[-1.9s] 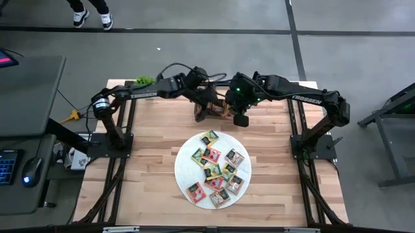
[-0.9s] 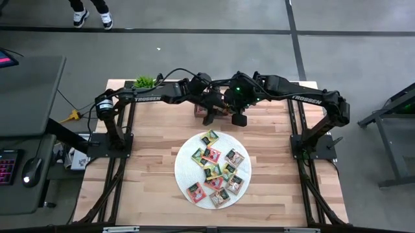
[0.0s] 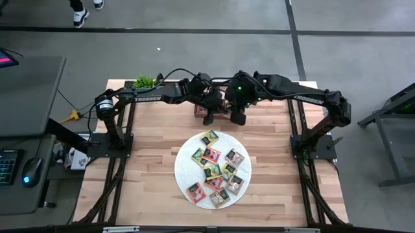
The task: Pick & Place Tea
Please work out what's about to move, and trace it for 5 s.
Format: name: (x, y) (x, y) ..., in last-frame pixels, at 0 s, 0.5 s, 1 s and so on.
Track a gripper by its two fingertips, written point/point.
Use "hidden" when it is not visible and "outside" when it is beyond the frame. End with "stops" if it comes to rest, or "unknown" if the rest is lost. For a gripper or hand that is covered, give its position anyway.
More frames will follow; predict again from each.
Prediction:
pink tea packet: (222, 108) (216, 105) (210, 101) (204, 98) (203, 100) (203, 104) stops
robot's left gripper: (228, 111)/(228, 111) (216, 97)/(216, 97) (210, 98)/(210, 98) (202, 97)/(202, 97) (202, 100)/(202, 100) (202, 100)/(202, 100) (202, 98)/(203, 103) (205, 90)/(205, 94) (208, 106)/(208, 106) (198, 122)/(198, 122) (198, 139)/(198, 139)
robot's right gripper: (228, 109)/(228, 104) (249, 103)/(253, 93) (255, 107)/(260, 100) (250, 104)/(255, 97) (248, 102)/(253, 95) (248, 102)/(253, 95) (248, 102)/(253, 95) (248, 104)/(252, 96) (234, 117)/(237, 110) (222, 127)/(224, 123) (217, 133)/(217, 133)

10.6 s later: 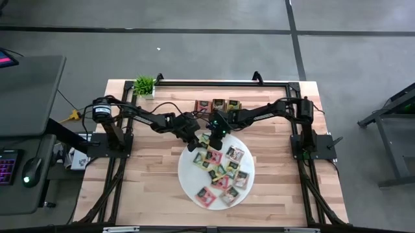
yellow-green tea packet: (206, 140) (206, 141) (206, 140) (206, 134) (206, 126) (209, 115) (209, 115) (209, 115) (209, 115) (211, 112) (224, 93)
red tea packet: (220, 181) (228, 178) stops
brown tea packet: (241, 179) (249, 172) stops
red tea packet: (206, 197) (218, 196) stops
brown tea packet: (230, 195) (241, 190) stops
robot's left gripper: (200, 143)/(202, 147) (201, 145)/(201, 145) (202, 143)/(202, 143) (198, 139)/(198, 139) (199, 124)/(199, 124) (199, 114)/(199, 114) (200, 114)/(200, 114) (201, 114)/(201, 114) (201, 111)/(201, 111) (194, 100)/(193, 102) (197, 83)/(197, 86)
robot's right gripper: (210, 138)/(210, 138) (209, 138)/(209, 138) (210, 137)/(210, 137) (211, 128)/(211, 128) (217, 110)/(217, 110) (213, 118)/(214, 114) (205, 120)/(207, 113) (206, 116)/(207, 114) (208, 116)/(208, 115) (212, 116)/(212, 116) (228, 90)/(229, 90)

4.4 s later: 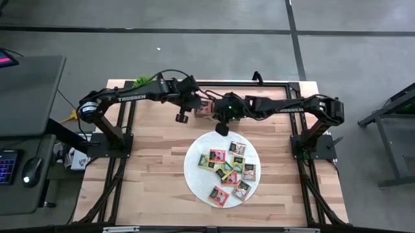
yellow-green tea packet: (209, 116) (219, 98) (243, 76) (241, 74) (239, 73) (237, 75) (236, 76) (236, 76) (235, 79) (231, 84) (228, 89)
robot's left gripper: (195, 105)/(194, 105) (193, 83)/(193, 86) (217, 78)/(217, 81) (224, 69)/(223, 72) (228, 71)/(226, 79) (230, 71)/(228, 79) (234, 76)/(234, 78) (234, 77)/(234, 77) (233, 80)/(233, 80) (229, 90)/(229, 90) (226, 91)/(226, 91)
robot's right gripper: (213, 117)/(213, 117) (222, 95)/(222, 95) (249, 77)/(249, 77) (245, 73)/(245, 73) (244, 74)/(244, 73) (242, 76)/(242, 76) (241, 76)/(241, 76) (241, 76)/(242, 73) (245, 78)/(246, 71) (240, 81)/(243, 73) (234, 91)/(236, 83)

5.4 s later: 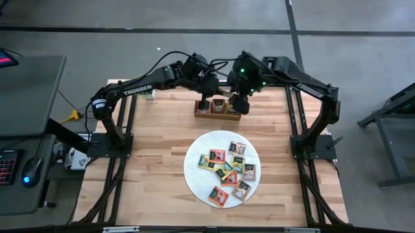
yellow-green tea packet: (225, 93) (225, 93) (224, 94) (225, 96) (230, 99) (234, 103) stops
robot's left gripper: (223, 92)/(223, 92) (221, 95)/(221, 95) (221, 95)/(221, 95) (222, 92)/(222, 96) (217, 89)/(214, 101) (207, 97)/(204, 106) (205, 100)/(202, 109) (202, 100)/(200, 109) (199, 99)/(198, 108) (203, 108)/(201, 118) (203, 110)/(202, 119)
robot's right gripper: (229, 101)/(231, 93) (228, 100)/(229, 94) (227, 97)/(227, 95) (227, 97)/(227, 97) (232, 95)/(232, 95) (233, 104)/(233, 104) (235, 101)/(235, 101) (235, 103)/(235, 102) (235, 104)/(235, 104) (235, 105)/(235, 105) (236, 104)/(236, 101)

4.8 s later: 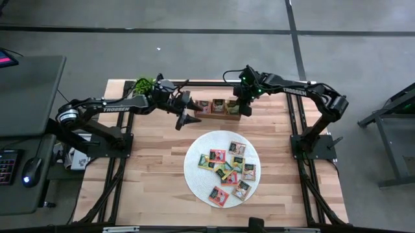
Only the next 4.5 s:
robot's left gripper: (203, 110)/(201, 120) (205, 113)/(204, 123) (209, 131)/(208, 141) (208, 147)/(207, 157) (206, 151)/(209, 156) (210, 151)/(214, 153) stops
robot's right gripper: (236, 105)/(236, 103) (236, 102)/(237, 98) (230, 122)/(230, 117) (225, 141)/(225, 141) (225, 149)/(225, 149) (225, 153)/(225, 153) (222, 157)/(222, 157) (223, 159)/(223, 159) stops

